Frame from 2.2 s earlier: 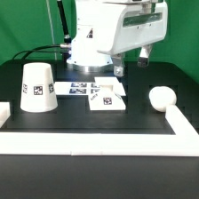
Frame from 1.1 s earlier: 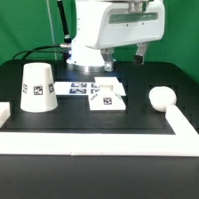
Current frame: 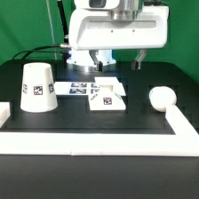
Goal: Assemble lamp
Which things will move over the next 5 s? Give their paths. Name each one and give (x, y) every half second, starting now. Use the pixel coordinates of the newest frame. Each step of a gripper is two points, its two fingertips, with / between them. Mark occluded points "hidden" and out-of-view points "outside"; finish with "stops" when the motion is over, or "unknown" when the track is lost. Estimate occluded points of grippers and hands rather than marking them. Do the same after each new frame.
white square lamp base: (107, 96) (107, 96) (107, 96) (107, 96) (107, 96) (107, 96) (107, 96) (112, 98) (119, 102) (128, 111) (135, 118)
gripper: (101, 71)/(132, 69) (94, 75)/(124, 74) (95, 76)/(124, 74) (93, 77)/(121, 75) (92, 82)/(120, 80) (92, 87)/(120, 84) (96, 87)/(117, 85) (97, 87)/(118, 85) (108, 92)/(130, 90) (116, 101)/(140, 99) (125, 111)/(151, 108)

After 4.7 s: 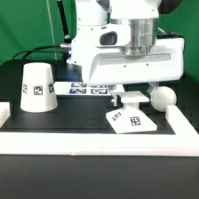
white square lamp base: (132, 115) (138, 121) (144, 123) (155, 127) (159, 129) stops
gripper: (121, 106)/(146, 103) (126, 111)/(152, 108) (130, 111)/(157, 109) (144, 117)/(172, 115) (145, 118)/(174, 117) (141, 118)/(178, 115) (136, 103)/(172, 101) (144, 88)/(177, 86) (153, 87)/(185, 84) (154, 90)/(185, 88) (151, 91)/(182, 89)

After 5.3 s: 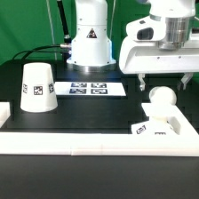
white lamp bulb: (163, 99) (163, 99) (163, 99) (163, 99) (163, 99) (163, 99) (163, 99) (162, 99) (160, 99) (160, 82) (162, 70)
gripper: (148, 90)/(178, 89) (149, 87)/(179, 88) (154, 88)/(184, 88) (154, 88)/(183, 89) (152, 91)/(180, 91) (150, 94)/(179, 94) (148, 98)/(176, 98) (145, 100)/(173, 102) (147, 101)/(170, 102) (147, 87)/(170, 87) (145, 70)/(171, 70)

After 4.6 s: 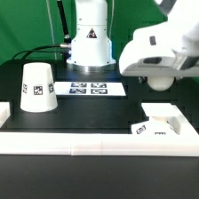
white lamp bulb: (160, 78) (162, 68) (164, 65) (165, 66) (165, 68) (165, 64) (165, 60) (165, 59) (164, 60) (163, 63) (166, 66)
gripper: (146, 83)/(170, 83) (147, 73)/(172, 72) (150, 71)/(177, 68) (151, 68)/(179, 66) (150, 71)/(175, 69) (148, 70)/(173, 68) (149, 59)/(175, 57) (152, 59)/(179, 57) (151, 59)/(178, 59) (149, 60)/(177, 61) (155, 65)/(182, 65)

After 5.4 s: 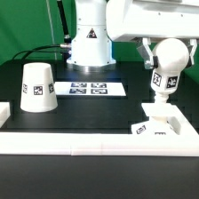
white square lamp base: (159, 129) (158, 128) (158, 128) (158, 128) (157, 128) (156, 128) (156, 127) (154, 128) (152, 128) (154, 128) (154, 128)
white lamp bulb: (169, 69) (167, 74) (166, 79) (167, 81) (166, 81) (166, 82) (165, 83) (163, 83) (162, 83) (164, 83) (164, 84)
gripper: (155, 67)/(183, 67) (154, 72)/(181, 72) (152, 77)/(179, 77) (155, 79)/(181, 79) (153, 78)/(180, 78) (150, 80)/(180, 81) (146, 76)/(179, 76) (149, 66)/(182, 67) (150, 73)/(183, 72) (151, 78)/(183, 73) (151, 79)/(178, 74)

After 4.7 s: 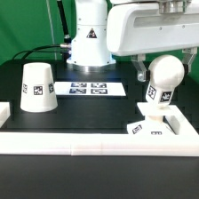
white square lamp base: (154, 128) (154, 128) (155, 128) (158, 129) stops
white lamp bulb: (164, 84) (164, 84) (164, 84) (162, 83) (160, 82) (159, 82) (163, 82) (163, 83) stops
gripper: (148, 79)/(180, 74) (151, 79)/(178, 74) (150, 79)/(179, 75) (146, 78)/(181, 75) (145, 77)/(177, 76) (149, 76)/(174, 77) (147, 76)/(177, 77) (142, 79)/(182, 77) (145, 80)/(185, 77) (147, 81)/(182, 77) (151, 82)/(178, 77)

